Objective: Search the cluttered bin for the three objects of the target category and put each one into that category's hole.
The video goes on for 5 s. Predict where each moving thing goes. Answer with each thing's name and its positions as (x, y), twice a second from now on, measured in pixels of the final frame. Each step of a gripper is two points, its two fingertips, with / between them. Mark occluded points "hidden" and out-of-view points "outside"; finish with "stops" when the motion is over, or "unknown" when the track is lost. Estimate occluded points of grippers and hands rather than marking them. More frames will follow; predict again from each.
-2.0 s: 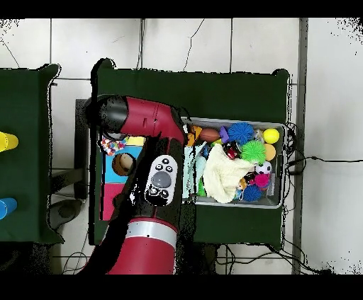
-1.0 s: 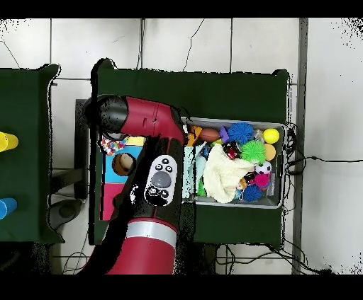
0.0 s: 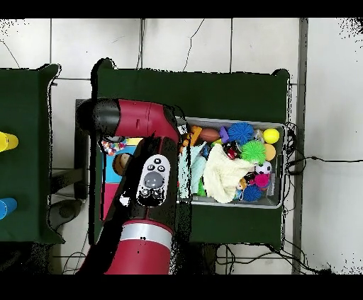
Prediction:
gripper: (135, 123)/(135, 123) (135, 123)/(135, 123) (134, 122)/(134, 122) (133, 121)/(133, 121) (125, 121)/(125, 121) (125, 124)/(125, 124) (126, 128)/(126, 128) (126, 128)/(126, 128) (124, 127)/(128, 129) (125, 125)/(132, 127) (125, 125)/(132, 127)

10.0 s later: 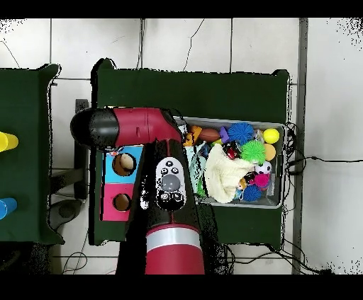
gripper: (125, 127)/(125, 127) (121, 123)/(121, 123) (121, 126)/(121, 126) (133, 129)/(133, 129) (144, 151)/(144, 151) (162, 157)/(162, 157) (172, 153)/(172, 153) (175, 150)/(175, 150) (176, 147)/(176, 147) (175, 145)/(175, 145) (168, 141)/(178, 145)

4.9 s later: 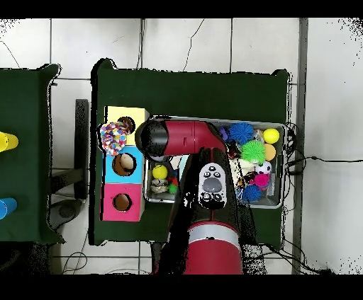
cream knitted cloth: (225, 173) (225, 173) (225, 173) (225, 173) (225, 173) (225, 173) (225, 173) (225, 173) (225, 175) (229, 181) (233, 183)
small soccer ball: (263, 168) (263, 168) (263, 168) (263, 168) (263, 168) (263, 168) (263, 168) (263, 168) hidden (265, 168) (270, 163)
gripper: (169, 142)/(177, 145) (168, 141)/(179, 144) (169, 143)/(179, 146) (166, 144)/(177, 147) (166, 145)/(176, 148) (169, 143)/(179, 145) (177, 136)/(187, 139) (179, 136)/(189, 140) (201, 142)/(211, 145) (241, 171)/(251, 175) (249, 170)/(260, 173)

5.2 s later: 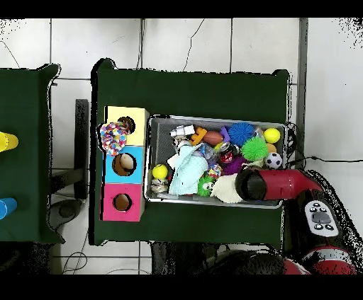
cream knitted cloth: (234, 183) (238, 183) (238, 183) (237, 183) (234, 183) (233, 183) (233, 183) (233, 183) (229, 184) (221, 185) (205, 198)
gripper: (251, 169)/(261, 172) (251, 168)/(261, 171) (249, 167)/(259, 170) (248, 167)/(258, 170) (243, 170)/(253, 173) (240, 171)/(250, 174) (240, 171)/(249, 173) (243, 171)/(243, 171) (242, 171)/(242, 171) (229, 172)/(229, 172) (197, 191)/(197, 191)

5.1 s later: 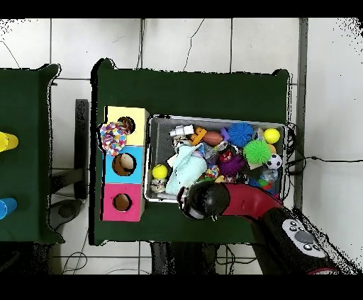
cream knitted cloth: (201, 201) (190, 208) (180, 211) (173, 216) (168, 219) (165, 220) stops
orange toy football: hidden hidden hidden hidden hidden hidden hidden (50, 52) (41, 45) (28, 35) (19, 26)
gripper: (189, 198)/(189, 198) (178, 210)/(178, 210) (169, 216)/(169, 216) (160, 217)/(170, 220) (156, 215)/(167, 218) (165, 210)/(176, 213) (179, 198)/(190, 201) (193, 190)/(203, 194) (201, 193)/(211, 197) (205, 195)/(215, 198) (208, 191)/(218, 194)

